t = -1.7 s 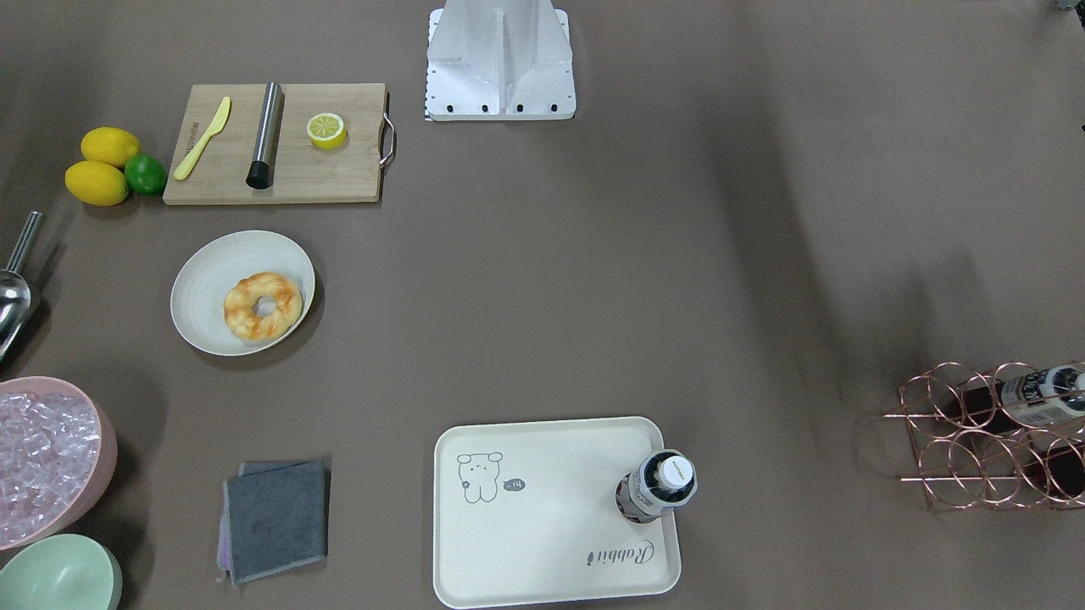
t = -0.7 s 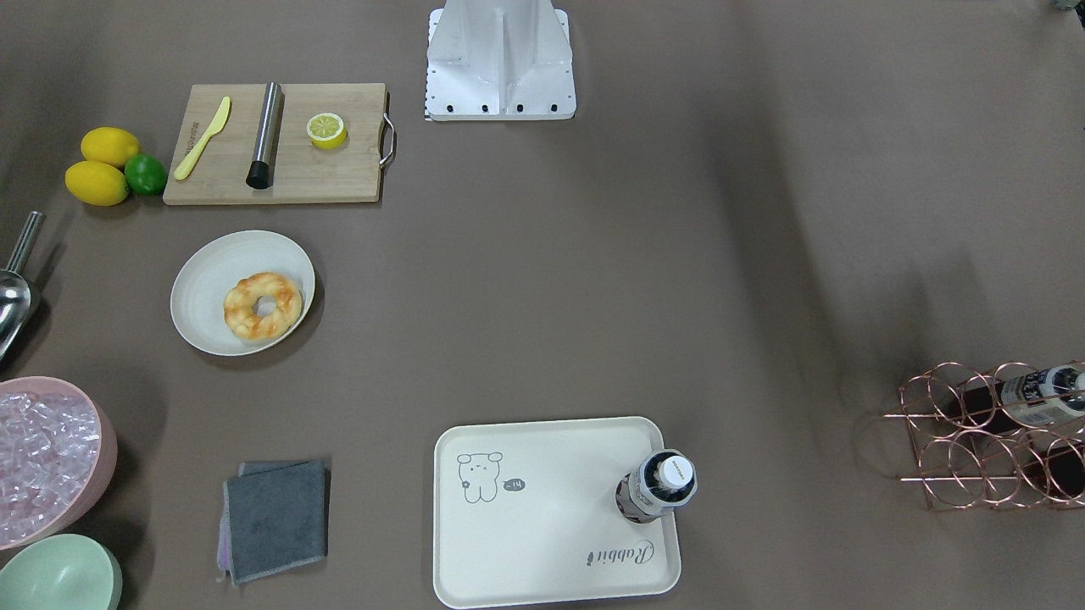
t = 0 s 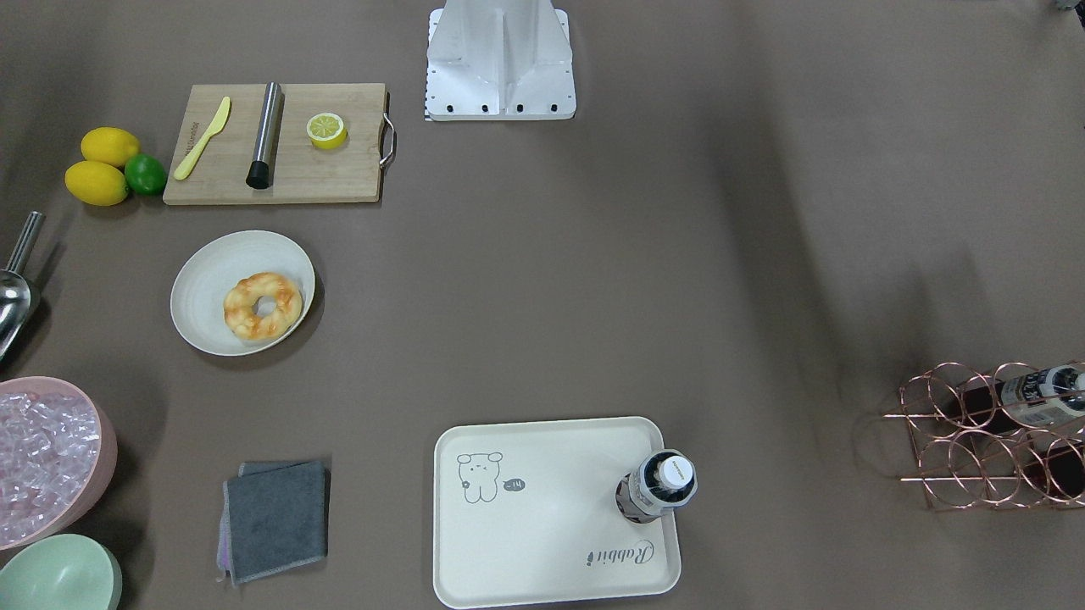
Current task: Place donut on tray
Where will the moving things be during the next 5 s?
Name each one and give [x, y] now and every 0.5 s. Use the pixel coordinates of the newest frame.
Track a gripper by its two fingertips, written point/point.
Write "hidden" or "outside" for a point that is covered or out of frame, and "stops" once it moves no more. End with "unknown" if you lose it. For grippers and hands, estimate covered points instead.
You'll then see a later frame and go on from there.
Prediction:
white round plate: [242, 293] [242, 293] [242, 293] [242, 293] [242, 293] [242, 293] [242, 293] [242, 293] [279, 315] [347, 357] [415, 398]
golden ring donut: [263, 307] [263, 307] [263, 307] [263, 307] [263, 307] [263, 307] [263, 307] [263, 307] [298, 330] [363, 375] [429, 419]
black robot gripper: outside outside outside outside [83, 266]/[78, 276] [138, 272]/[136, 286] [203, 281]/[202, 299] [199, 289]/[195, 301] [230, 308]/[225, 317] [292, 337]/[286, 345] [355, 366]/[348, 374]

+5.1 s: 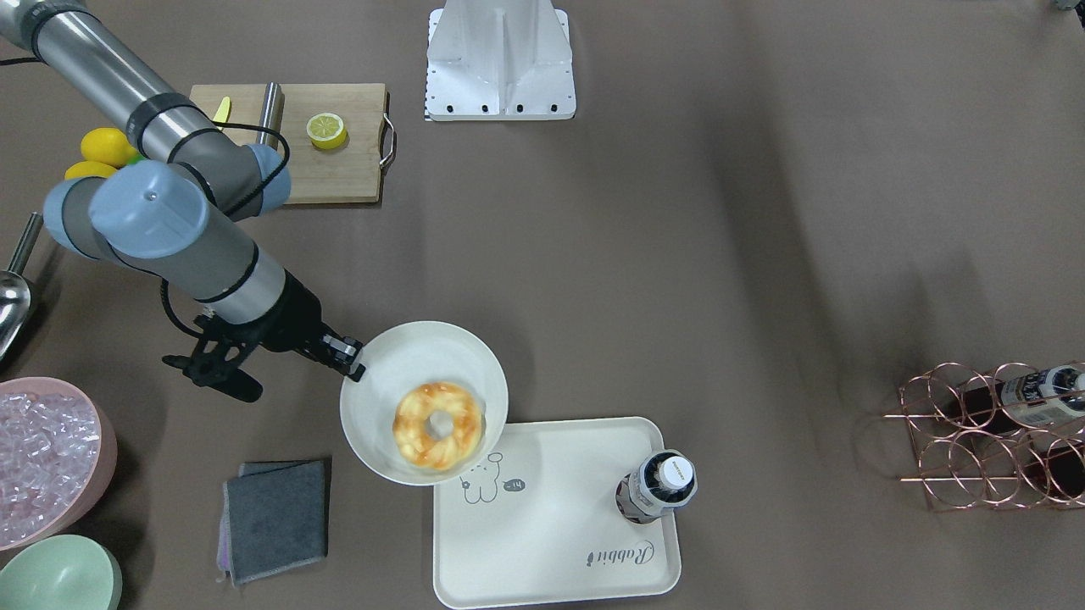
white round plate: [424, 403] [463, 433] [503, 463] [530, 488] [534, 503] stops
golden ring donut: [437, 425] [474, 456] [510, 488] [535, 513] [538, 529] stops
black robot gripper: [363, 369]/[356, 378] [410, 390]/[400, 401] [457, 411]/[445, 424] [492, 428]/[478, 443] [502, 437]/[487, 457] [448, 420]/[434, 439] [321, 372]/[311, 386] [236, 341]/[229, 351] outside outside outside

